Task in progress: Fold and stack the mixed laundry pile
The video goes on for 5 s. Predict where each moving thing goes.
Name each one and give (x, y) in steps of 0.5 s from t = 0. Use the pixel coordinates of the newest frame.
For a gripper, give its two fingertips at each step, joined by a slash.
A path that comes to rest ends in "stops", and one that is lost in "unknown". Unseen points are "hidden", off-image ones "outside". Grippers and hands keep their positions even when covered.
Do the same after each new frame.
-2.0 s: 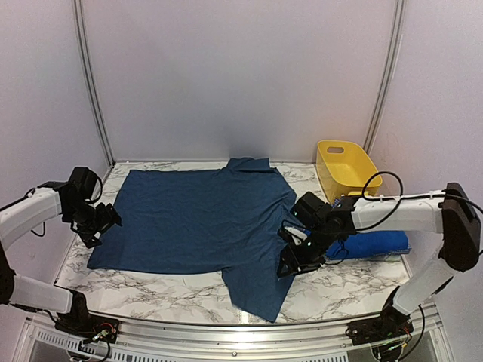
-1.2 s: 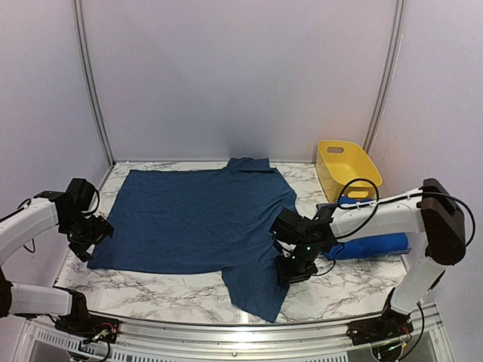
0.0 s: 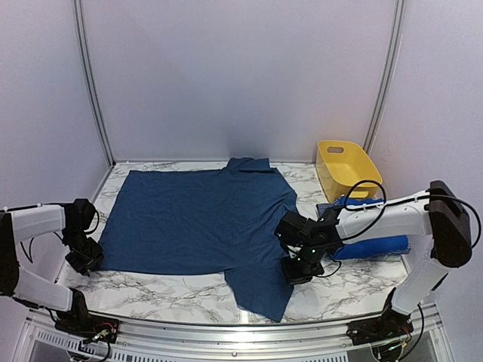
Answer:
dark blue T-shirt: (208, 227) (208, 227) (210, 220) (210, 211) (209, 208) (209, 207) stops
left gripper: (88, 275)/(96, 270) (91, 263)/(94, 260) (91, 239)/(95, 237) (96, 221)/(99, 219) (100, 217)/(104, 214) (104, 214)/(108, 212) (106, 212)/(110, 210) (106, 214)/(111, 212) (106, 218)/(114, 212) (167, 202)/(172, 198) (225, 227)/(233, 222)
right gripper: (288, 284)/(292, 284) (291, 281)/(294, 280) (296, 255)/(300, 254) (291, 220)/(294, 220) (287, 211)/(290, 211) (285, 207)/(288, 207) (282, 204)/(286, 204) (281, 204)/(285, 204) (276, 204)/(285, 204) (283, 212)/(297, 216) (287, 230)/(301, 233)

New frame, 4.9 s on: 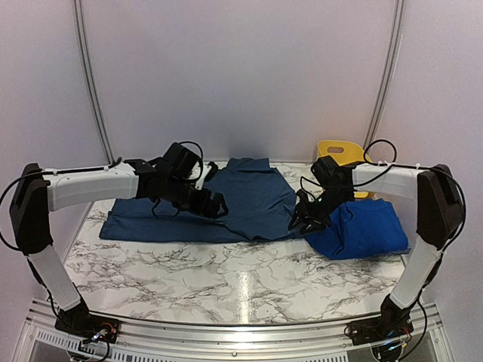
left gripper: (220, 217)/(228, 213) (238, 254)/(249, 249) (248, 245)/(257, 238) (243, 228)/(250, 222) (237, 211)/(243, 205) (232, 195)/(237, 191) (218, 190)/(222, 183) (212, 189)/(215, 181) (222, 196)/(226, 191) (227, 200)/(232, 197) (216, 195)/(221, 192)
right gripper: (288, 229)/(302, 233) (285, 231)/(297, 235) (284, 229)/(291, 231) (279, 217)/(285, 219) (274, 206)/(279, 207) (269, 194)/(273, 195) (266, 183)/(275, 186) (265, 185)/(278, 189) (270, 209)/(282, 212) (273, 227)/(285, 229) (273, 227)/(285, 229)

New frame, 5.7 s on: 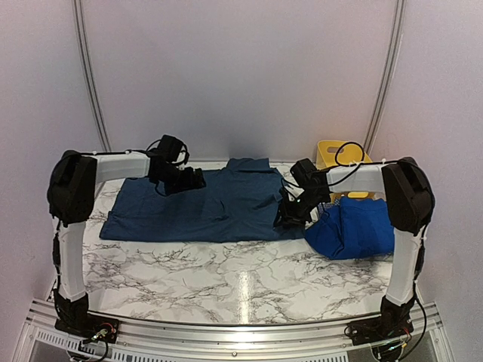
dark blue T-shirt: (208, 204) (204, 213) (199, 223) (196, 236) (197, 241) (199, 245) stops
left gripper: (201, 188)/(206, 185) (167, 204)/(181, 197) (138, 230)/(161, 218) (116, 249)/(145, 235) (117, 247)/(146, 234) (119, 240)/(148, 228) (122, 215)/(149, 202) (124, 197)/(149, 183) (124, 201)/(149, 188) (123, 204)/(149, 192) (116, 205)/(141, 192)
right gripper: (273, 226)/(285, 228) (267, 234)/(279, 234) (262, 246)/(274, 245) (264, 259)/(276, 257) (261, 257)/(273, 255) (264, 241)/(276, 241) (265, 205)/(277, 207) (265, 193)/(276, 195) (259, 195)/(266, 197) (256, 189)/(263, 191) (262, 193)/(269, 194)

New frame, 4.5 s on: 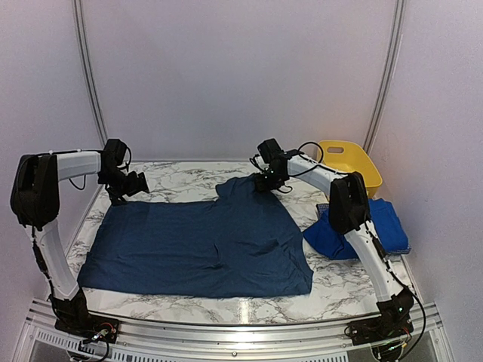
dark blue T-shirt: (201, 245) (202, 245) (204, 244) (206, 243) (212, 241) stops
left gripper: (124, 204)/(149, 192) (116, 205)/(141, 192) (112, 207)/(136, 193) (108, 209)/(131, 195) (110, 207)/(131, 193) (111, 205)/(133, 191) (113, 202)/(134, 189) (114, 199)/(134, 187) (115, 199)/(134, 186) (117, 200)/(133, 190) (121, 198)/(131, 195)
right gripper: (255, 189)/(263, 191) (262, 192)/(269, 193) (266, 204)/(273, 204) (270, 215)/(278, 215) (266, 179)/(275, 181) (265, 181)/(272, 183) (263, 188)/(269, 189) (265, 187)/(270, 188) (270, 185)/(275, 186) stops

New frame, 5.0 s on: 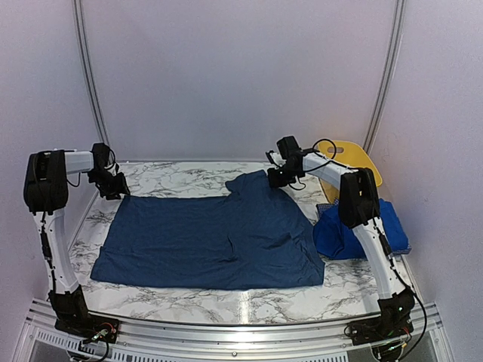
dark blue T-shirt: (213, 240) (213, 240) (213, 240) (213, 238) (213, 236) (213, 236) (211, 238) (209, 245) (208, 251) stops
left gripper: (121, 198)/(131, 195) (124, 197)/(133, 193) (123, 197)/(131, 194) (125, 193)/(130, 191) (127, 189)/(130, 188) (122, 188)/(125, 186) (117, 193)/(120, 192) (111, 207)/(114, 205) (109, 214)/(112, 212) (109, 211)/(112, 210) (108, 205)/(115, 202)
right gripper: (270, 186)/(275, 187) (271, 186)/(275, 187) (271, 186)/(275, 186) (271, 185)/(275, 186) (274, 181)/(277, 182) (279, 172)/(282, 173) (285, 185)/(288, 186) (292, 200)/(295, 202) (286, 234)/(290, 235) (287, 235)/(291, 236) (285, 237)/(294, 237)

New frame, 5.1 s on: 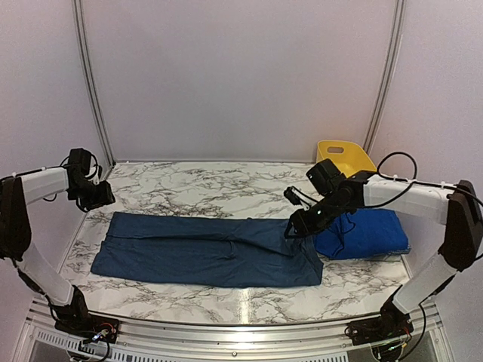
dark blue T-shirt: (208, 251) (208, 251) (203, 242) (202, 241) stops
left gripper: (108, 204)/(115, 201) (130, 227)/(140, 224) (125, 214)/(137, 210) (129, 157)/(136, 150) (140, 162)/(147, 156) (140, 164)/(147, 158) (140, 165)/(146, 160) (140, 166)/(146, 161) (140, 168)/(146, 163) (141, 174)/(147, 168) (145, 183)/(152, 176)
right gripper: (285, 237)/(295, 238) (269, 243)/(281, 242) (260, 226)/(272, 225) (270, 214)/(282, 215) (273, 222)/(285, 223) (272, 224)/(281, 224) (271, 226)/(278, 225) (272, 223)/(277, 223) (271, 220)/(276, 220) (267, 226)/(273, 226) (257, 249)/(265, 249)

